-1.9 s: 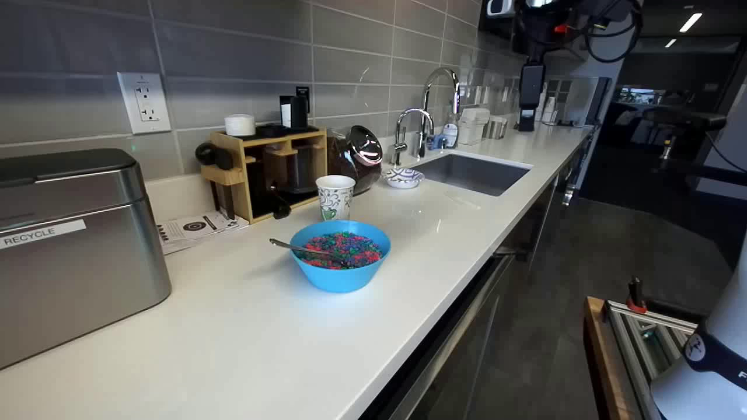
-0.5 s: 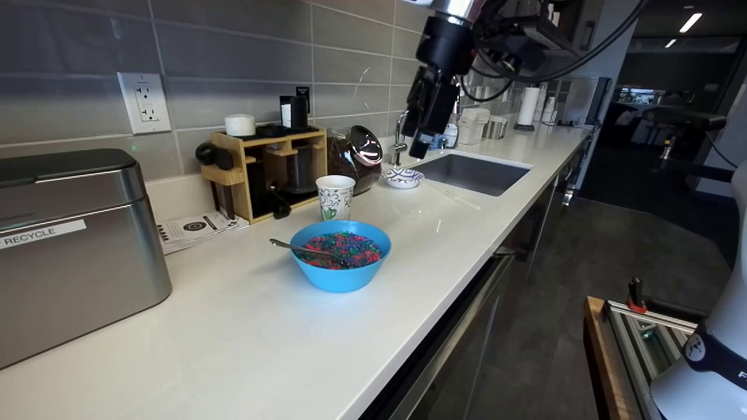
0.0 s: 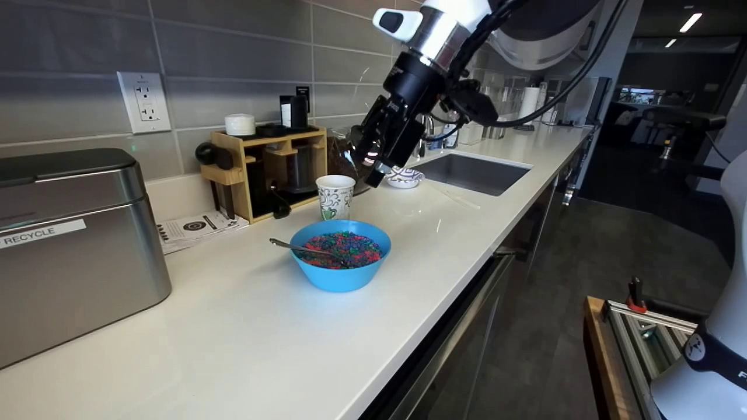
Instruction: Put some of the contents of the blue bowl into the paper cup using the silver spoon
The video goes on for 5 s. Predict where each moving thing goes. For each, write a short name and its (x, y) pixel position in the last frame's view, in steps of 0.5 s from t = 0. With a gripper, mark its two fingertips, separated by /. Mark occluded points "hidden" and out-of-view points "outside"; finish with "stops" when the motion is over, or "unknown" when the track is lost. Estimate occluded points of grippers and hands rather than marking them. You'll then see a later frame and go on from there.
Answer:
gripper: (357, 160)/(369, 184) (353, 166)/(366, 190) (342, 176)/(351, 200) (344, 194)/(354, 217) (337, 212)/(346, 236) (321, 226)/(329, 252) (314, 240)/(319, 262) (316, 249)/(319, 264) (315, 252)/(317, 261) (313, 257)/(314, 259) (309, 249)/(310, 251)

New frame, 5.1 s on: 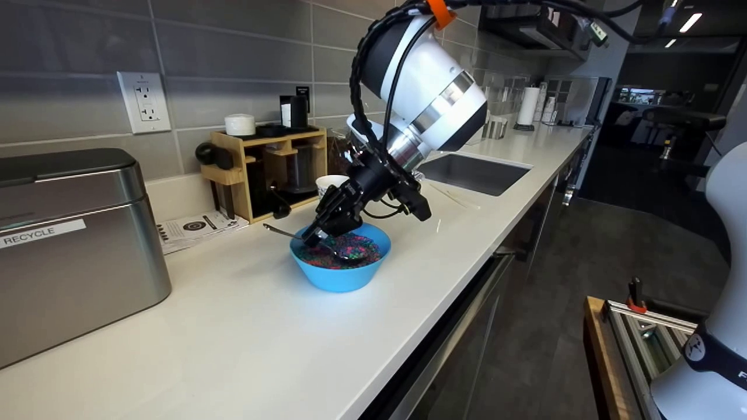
silver spoon: (319, 244) (311, 237) (315, 250) (313, 237) (314, 198) (317, 176) (317, 176) (316, 172) (313, 156) (308, 155) (305, 158)
spoonful of colorful beads: (351, 251) (345, 245) (350, 250) (348, 233) (347, 197) (350, 177) (350, 177) (348, 172) (343, 159) (336, 160) (333, 164)
gripper: (306, 242)/(307, 244) (301, 232)/(302, 235) (302, 252)/(304, 254) (303, 239)/(305, 241) (303, 197)/(305, 199) (309, 178)/(311, 179) (309, 178)/(311, 179) (312, 173)/(313, 175) (307, 160)/(309, 162) (298, 155)/(300, 156) (294, 159)/(295, 161)

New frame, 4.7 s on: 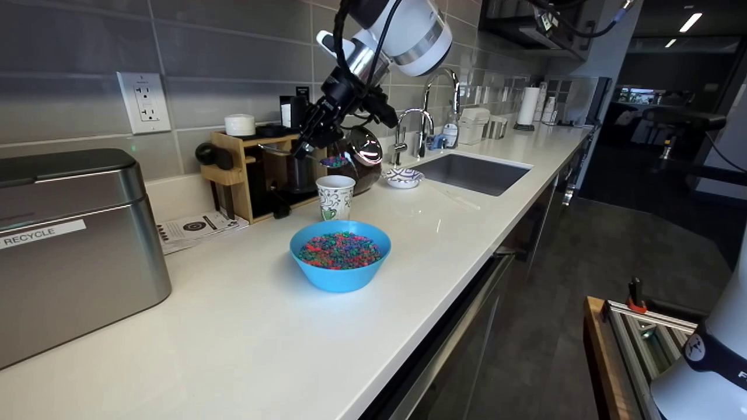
silver spoon: (306, 156) (305, 159) (303, 153) (300, 146) (298, 142) (296, 138) (294, 134) (292, 129) (289, 124) (286, 124) (274, 138)
gripper: (296, 156)/(297, 158) (296, 160)/(297, 162) (295, 153)/(296, 155) (290, 143)/(291, 144) (291, 136)/(291, 137) (289, 133)/(289, 135) (286, 128)/(286, 130) (283, 123)/(283, 125) (281, 119)/(281, 120) (280, 118)/(280, 120) (266, 132)/(267, 134)

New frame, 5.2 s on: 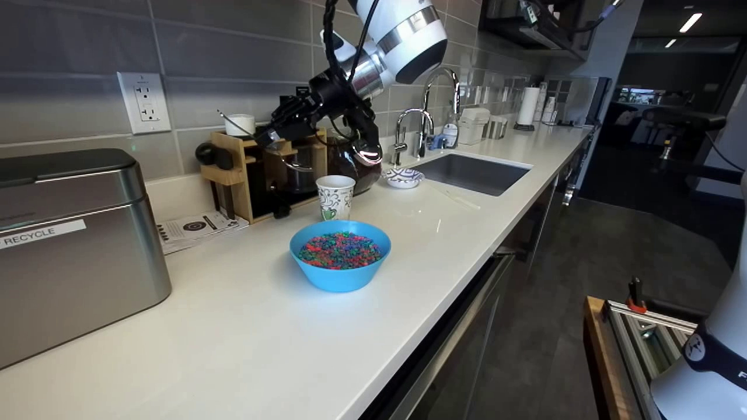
silver spoon: (267, 145) (253, 173) (261, 210) (283, 232) (296, 239) (298, 239) (310, 245) (323, 251) stops
gripper: (257, 143)/(257, 145) (230, 169)/(231, 170) (248, 209)/(249, 211) (268, 231)/(268, 233) (287, 240)/(287, 242) (289, 240)/(289, 241) (289, 235)/(289, 243) (290, 220)/(291, 232) (323, 197)/(331, 209) (367, 169)/(369, 173) (386, 158)/(382, 166)

